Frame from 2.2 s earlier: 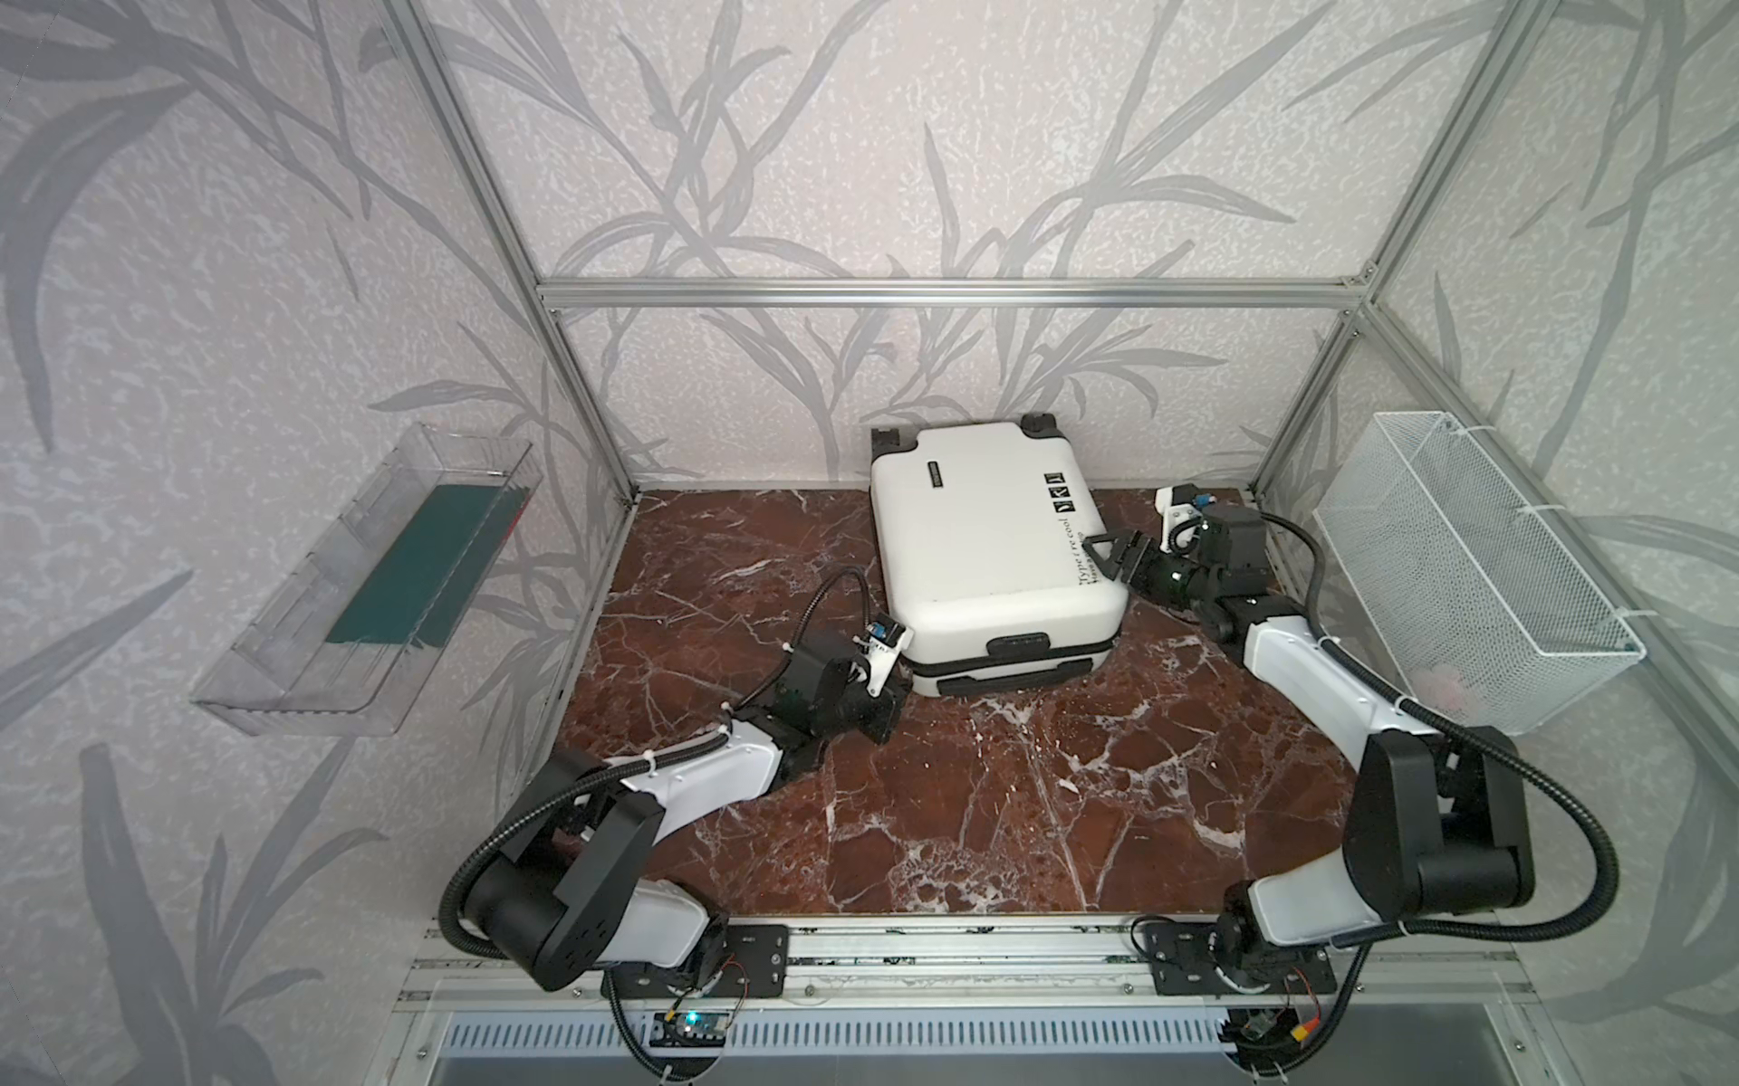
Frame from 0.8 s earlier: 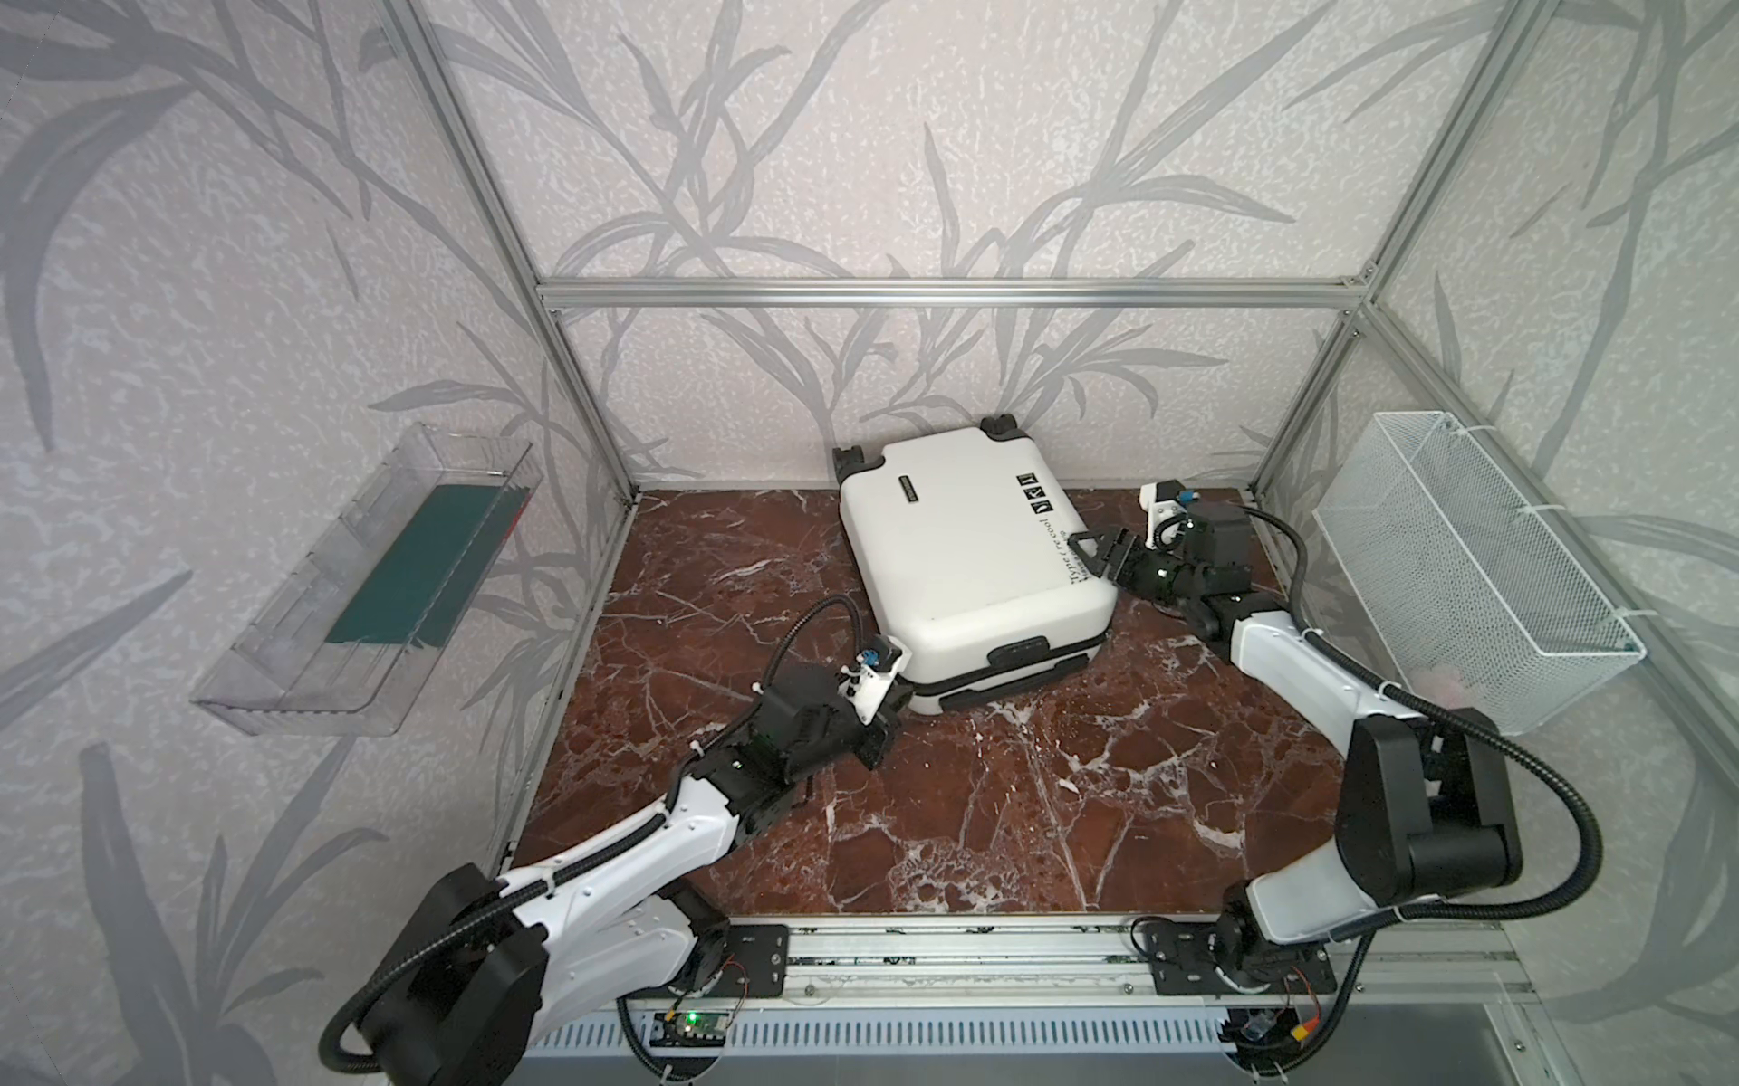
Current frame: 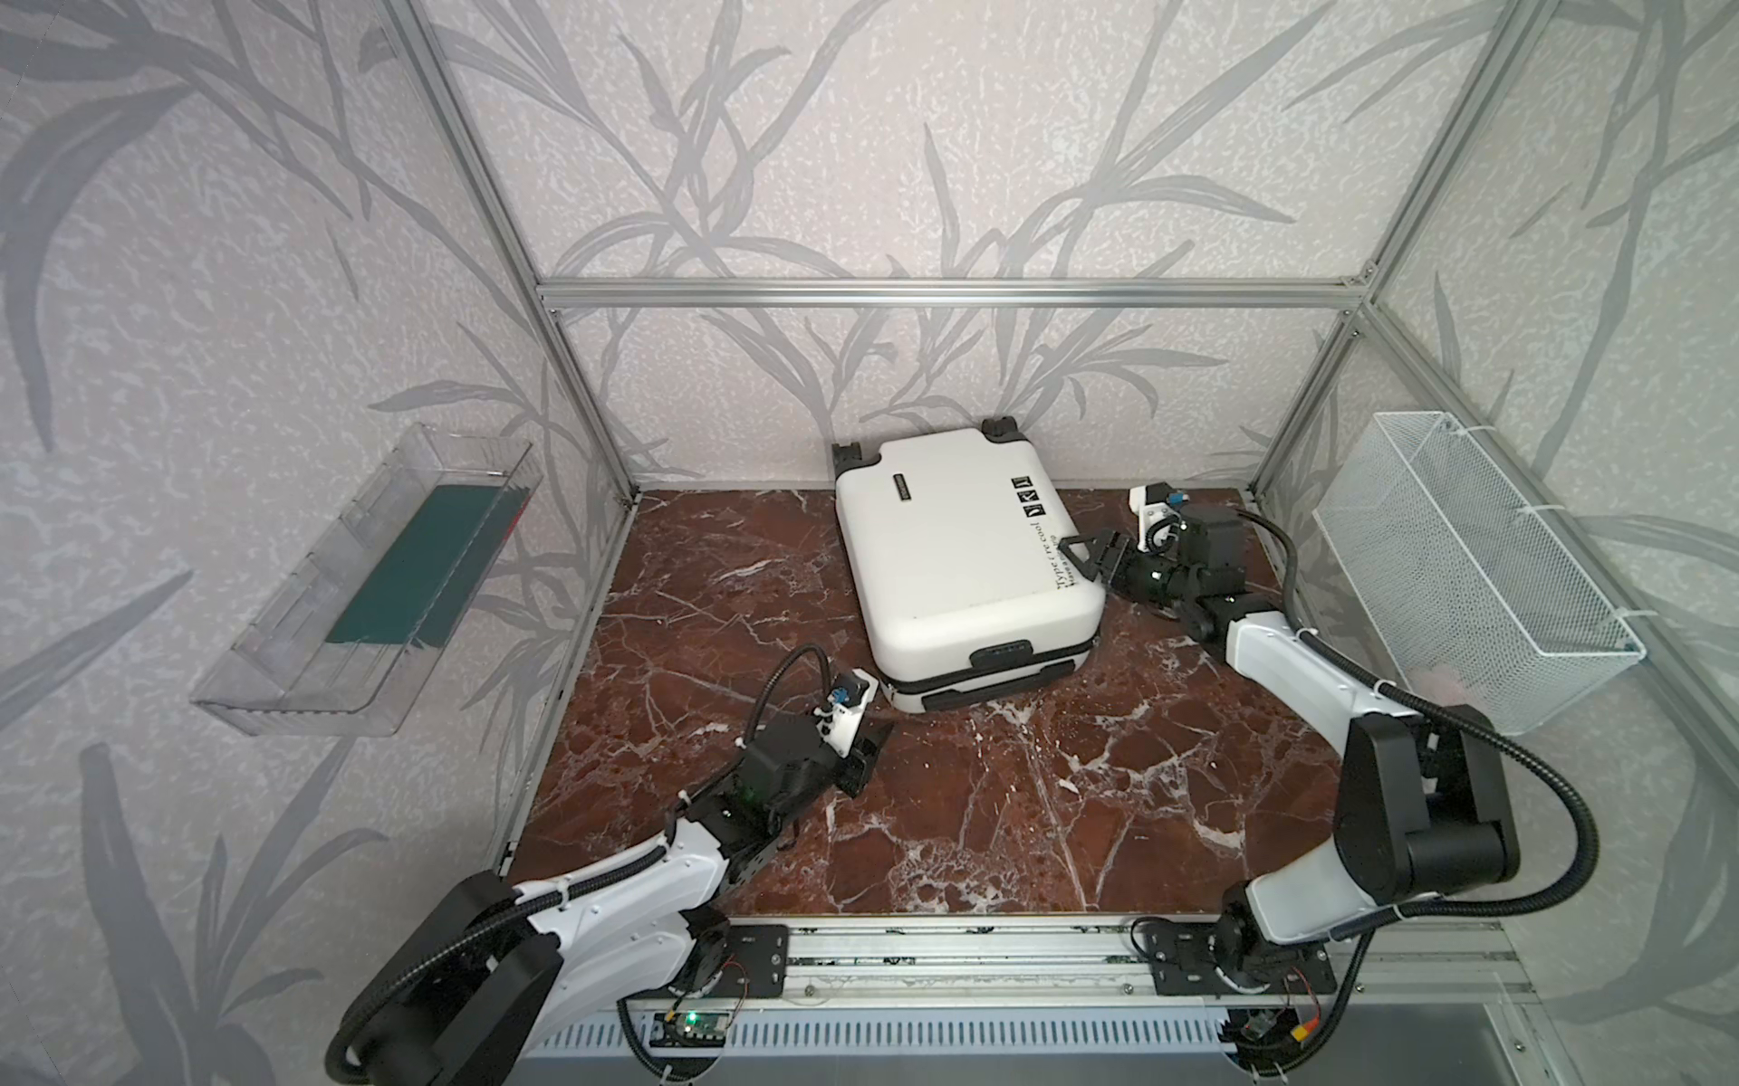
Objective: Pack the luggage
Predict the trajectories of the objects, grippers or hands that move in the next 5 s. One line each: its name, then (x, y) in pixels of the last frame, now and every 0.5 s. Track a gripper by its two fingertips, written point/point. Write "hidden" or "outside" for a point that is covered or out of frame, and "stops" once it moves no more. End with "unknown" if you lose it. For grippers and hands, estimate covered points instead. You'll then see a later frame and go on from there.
left gripper: (878, 717)/(894, 725) (888, 709)/(902, 717) (893, 697)/(906, 704) (888, 692)/(899, 698) (888, 689)/(899, 695) (886, 687)/(897, 692) (884, 685)/(894, 690) (886, 686)/(897, 691) (898, 692)/(909, 699) (914, 702)/(924, 709) (915, 705)/(926, 711)

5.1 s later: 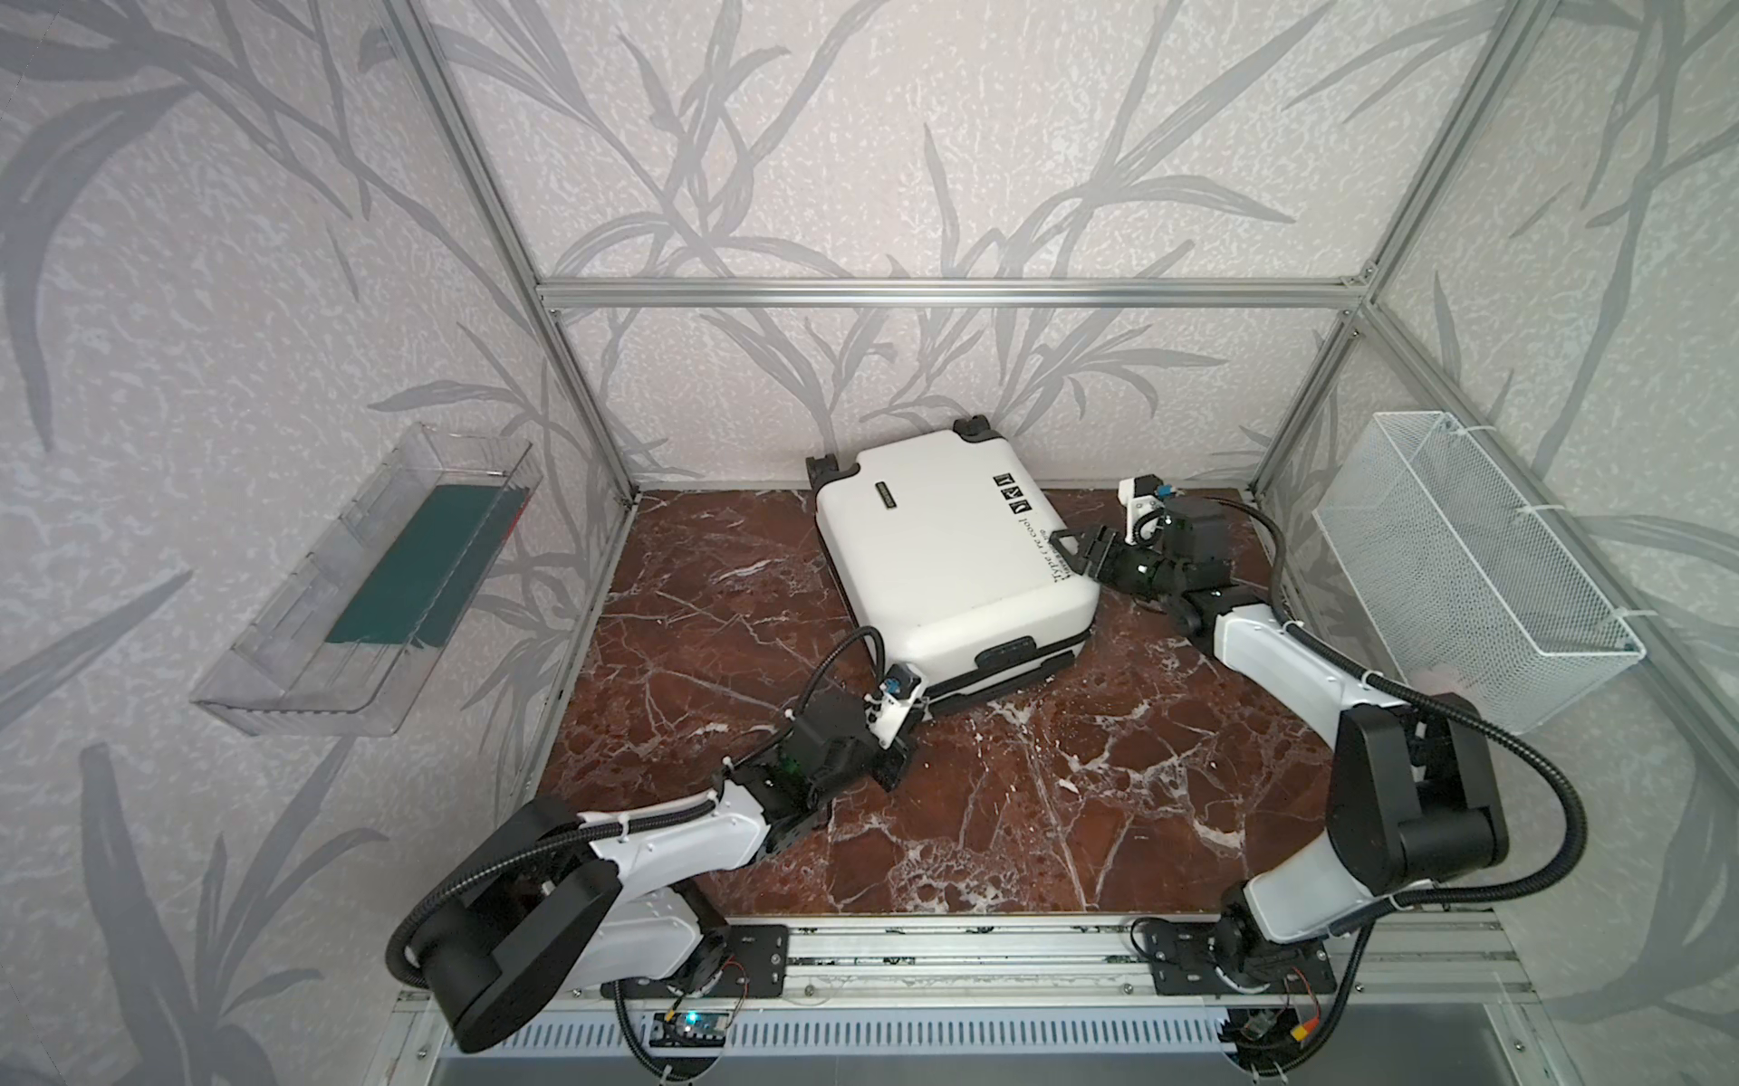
white hard-shell suitcase: (954, 562) (954, 562) (951, 562) (951, 562) (943, 562) (929, 562) (918, 565) (908, 570) (899, 570) stops
left gripper: (916, 706)/(927, 711) (913, 706)/(924, 711) (917, 704)/(928, 711) (925, 708)/(938, 716) (905, 707)/(919, 714) (869, 703)/(883, 709) (853, 706)/(867, 711) (856, 714)/(869, 719) (893, 704)/(906, 709) (921, 696)/(934, 701) (932, 692)/(945, 698)
right gripper: (1049, 535)/(1092, 578) (1049, 535)/(1092, 578) (1046, 535)/(1090, 578) (1046, 535)/(1090, 578) (1036, 541)/(1076, 583) (1019, 551)/(1054, 592) (1008, 557)/(1043, 597) (997, 559)/(1035, 600) (1003, 568)/(1033, 602) (1009, 577)/(1031, 605) (1019, 634)/(1034, 653)

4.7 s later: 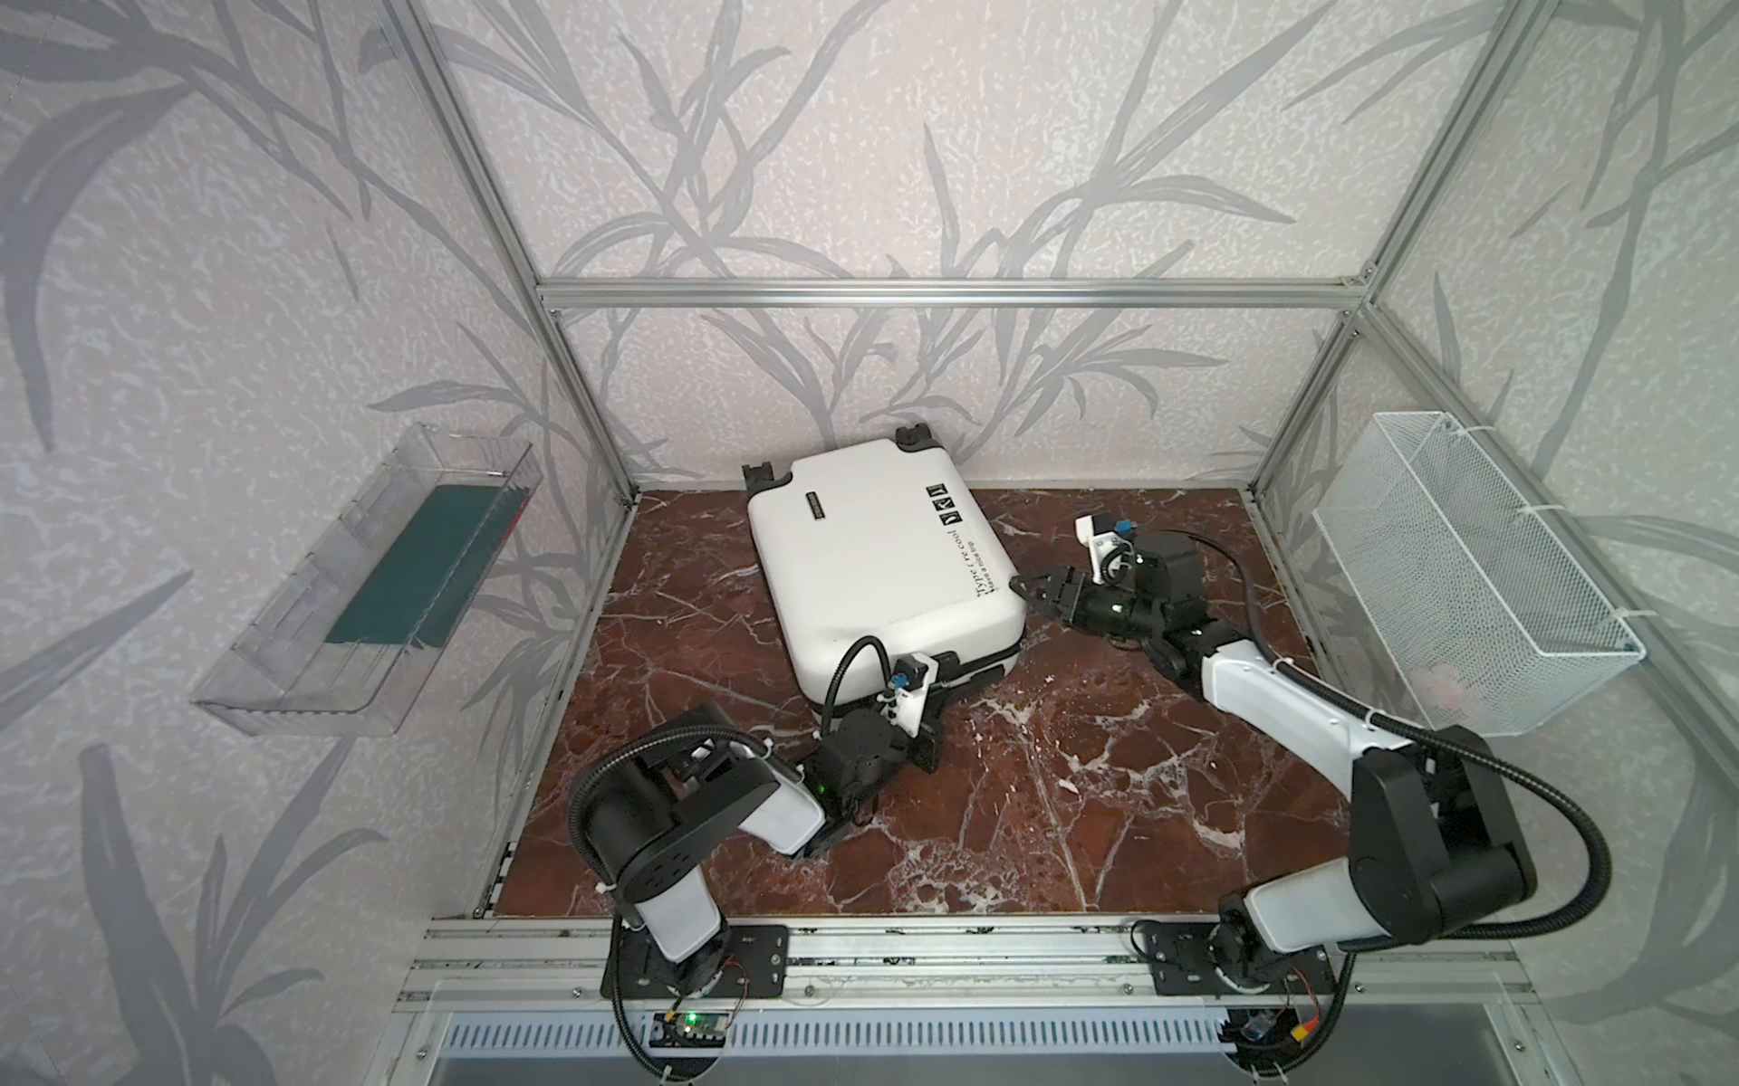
left gripper: (932, 692)/(945, 698) (932, 692)/(945, 698) (932, 692)/(945, 698) (932, 692)/(945, 698) (932, 692)/(945, 698) (935, 692)/(948, 698) (950, 690)/(963, 698) (968, 681)/(979, 690) (973, 688)/(986, 698) (957, 678)/(971, 693) (917, 630)/(927, 648)
right gripper: (1011, 581)/(1030, 605) (1024, 669)/(1037, 685) (1025, 674)/(1036, 687) (1016, 662)/(1027, 673) (1015, 660)/(1024, 669) (1009, 666)/(1017, 674) (978, 688)/(986, 696) (980, 683)/(989, 691) (991, 692)/(1000, 701) (995, 702)/(1005, 713) (976, 700)/(985, 709)

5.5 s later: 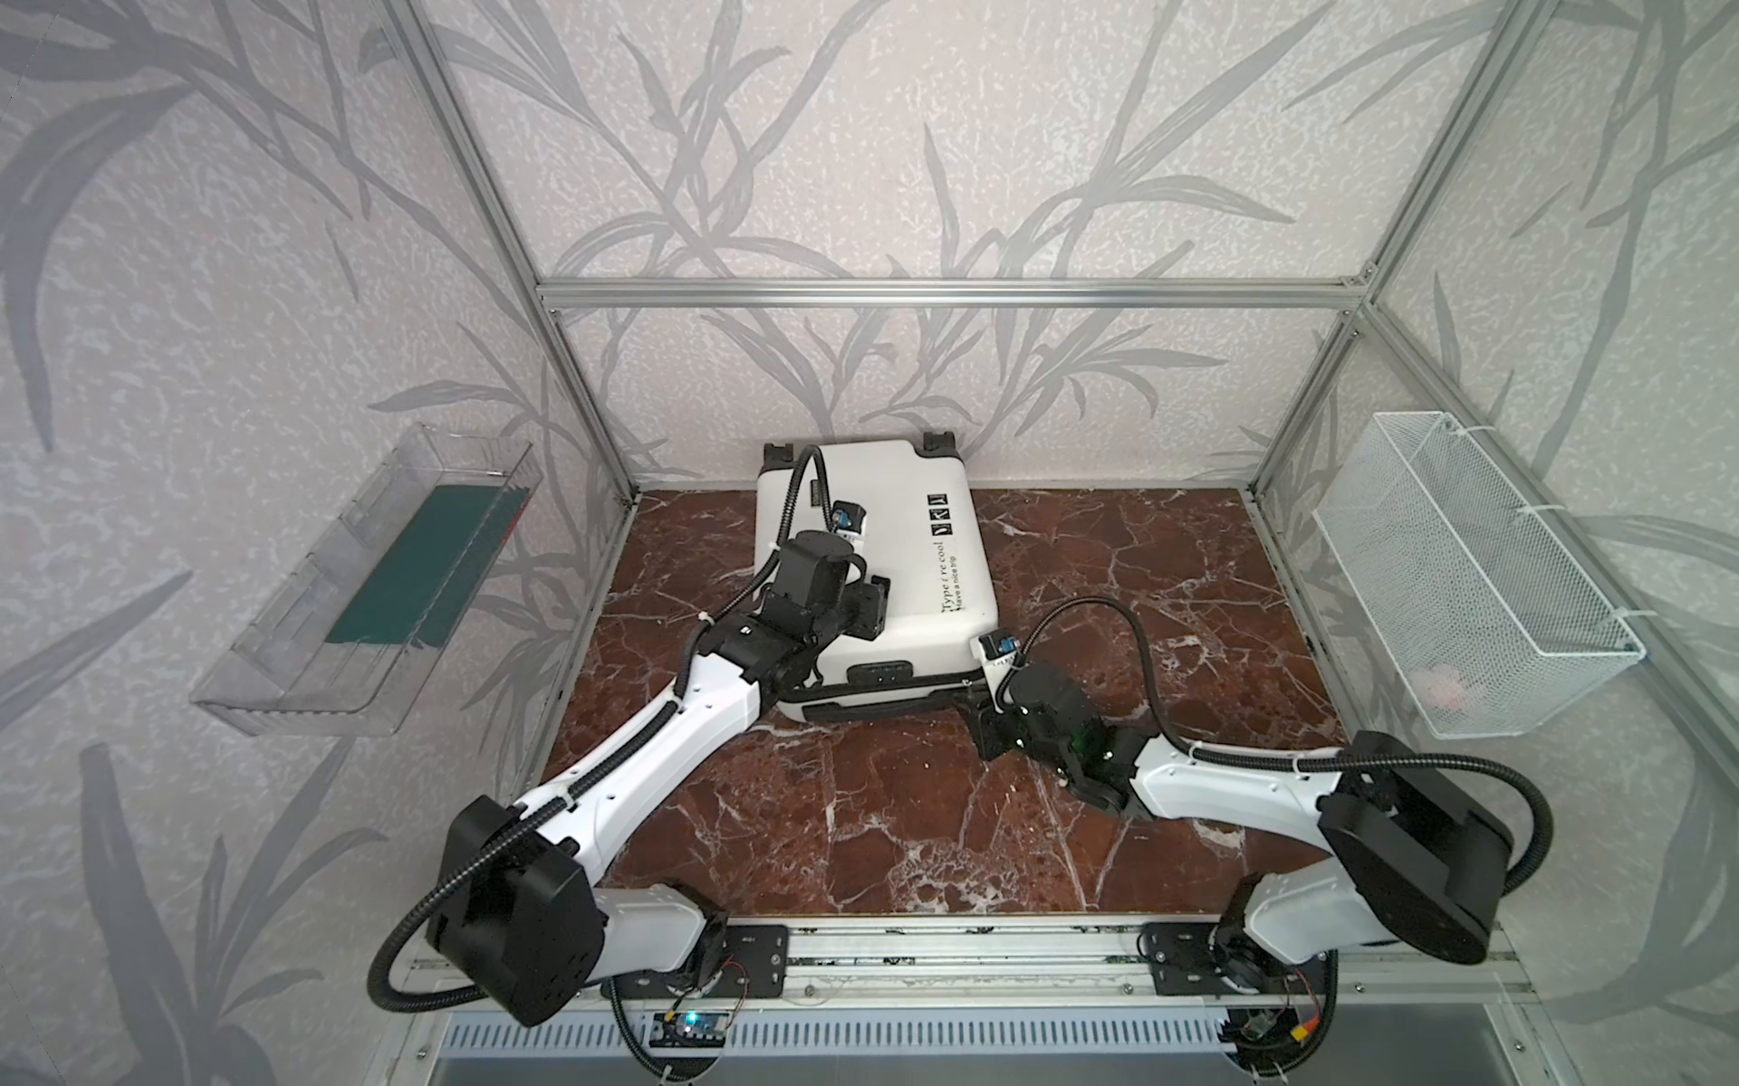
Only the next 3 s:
left gripper: (878, 581)/(883, 603) (883, 576)/(888, 597) (889, 570)/(892, 593) (867, 569)/(868, 610) (780, 608)/(785, 651) (745, 637)/(753, 675) (759, 637)/(766, 677)
right gripper: (956, 698)/(965, 706) (965, 695)/(973, 703) (1002, 678)/(1010, 686) (1049, 658)/(1055, 687) (1110, 639)/(1109, 678) (1124, 649)/(1122, 684) (1117, 653)/(1117, 687)

